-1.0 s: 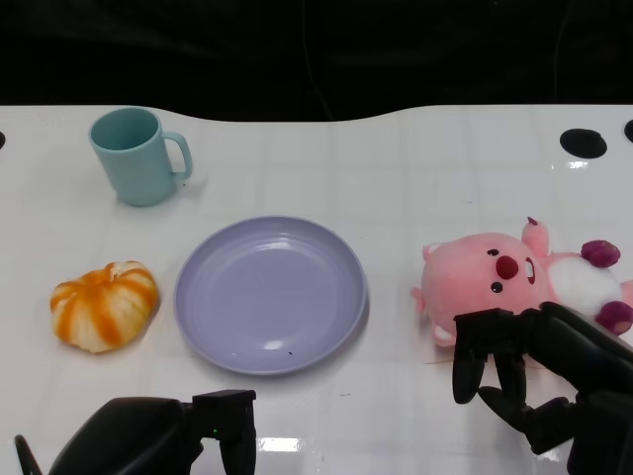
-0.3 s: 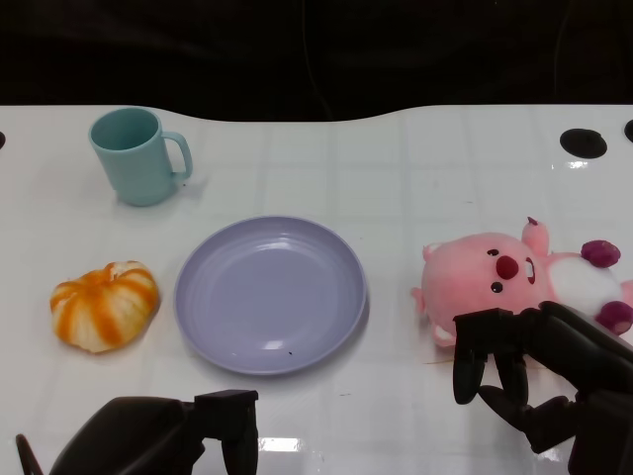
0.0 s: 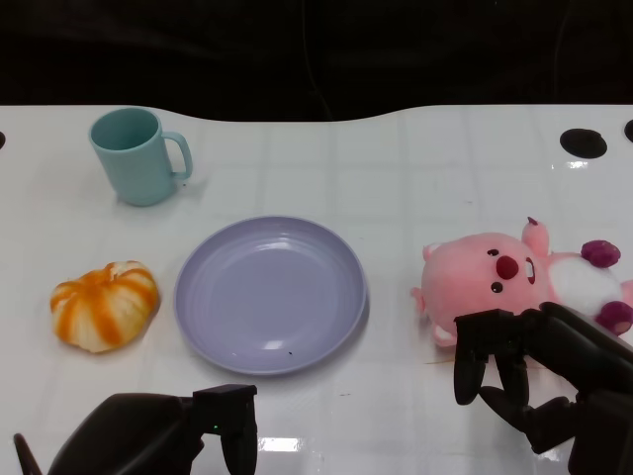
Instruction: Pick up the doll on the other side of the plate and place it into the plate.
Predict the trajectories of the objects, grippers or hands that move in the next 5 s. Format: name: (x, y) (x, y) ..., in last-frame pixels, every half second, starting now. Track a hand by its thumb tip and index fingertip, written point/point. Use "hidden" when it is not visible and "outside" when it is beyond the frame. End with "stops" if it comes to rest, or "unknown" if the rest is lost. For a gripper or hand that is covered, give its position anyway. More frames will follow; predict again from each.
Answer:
pink plush doll: (526, 294) (526, 294) (526, 294) (526, 294) (526, 294) (520, 289) (511, 284) (501, 281) (487, 275) (444, 257) (393, 249)
hand on the left: (230, 473)/(245, 473) (233, 473)/(249, 465) (247, 473)/(283, 456) (260, 471)/(285, 460) (264, 471)/(286, 459) (259, 473)/(282, 462) (257, 473)/(279, 465) (264, 472)/(282, 459) (272, 465)/(286, 449) (272, 455)/(284, 439) (278, 459)/(281, 425)
hand on the right: (481, 389)/(463, 404) (472, 377)/(443, 380) (494, 328)/(450, 269) (523, 311)/(475, 209) (512, 304)/(468, 213) (485, 297)/(454, 218) (461, 292)/(444, 221) (449, 292)/(436, 228) (438, 292)/(426, 222) (396, 276)/(382, 200) (347, 271)/(327, 193)

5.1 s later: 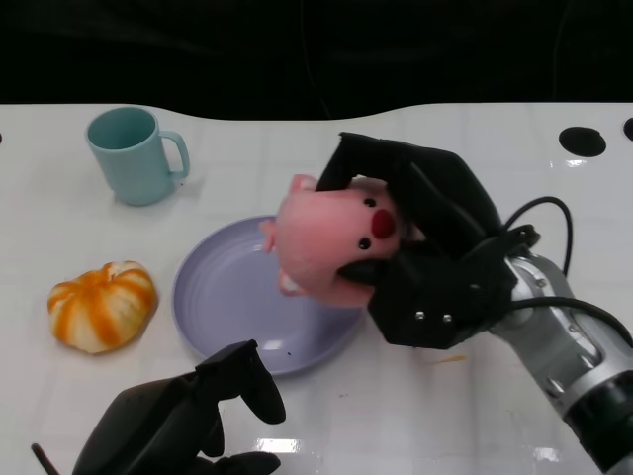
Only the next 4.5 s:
pink plush doll: (383, 248) (356, 263) (331, 271) (311, 272) (290, 272) (281, 272) stops
hand on the left: (280, 460)/(280, 423) (289, 463)/(293, 433) (294, 464)/(301, 438) (294, 462)/(301, 436) (295, 461)/(301, 433) (296, 467)/(291, 445) (293, 455)/(277, 436) (288, 427)/(265, 407) (281, 444)/(259, 423) (277, 458)/(256, 434)
hand on the right: (337, 271)/(316, 193) (309, 280)/(278, 212) (295, 290)/(256, 217) (304, 298)/(259, 202) (313, 307)/(262, 186) (373, 329)/(322, 198) (421, 353)/(374, 235) (436, 375)/(395, 278) (434, 382)/(407, 336) (455, 395)/(444, 393)

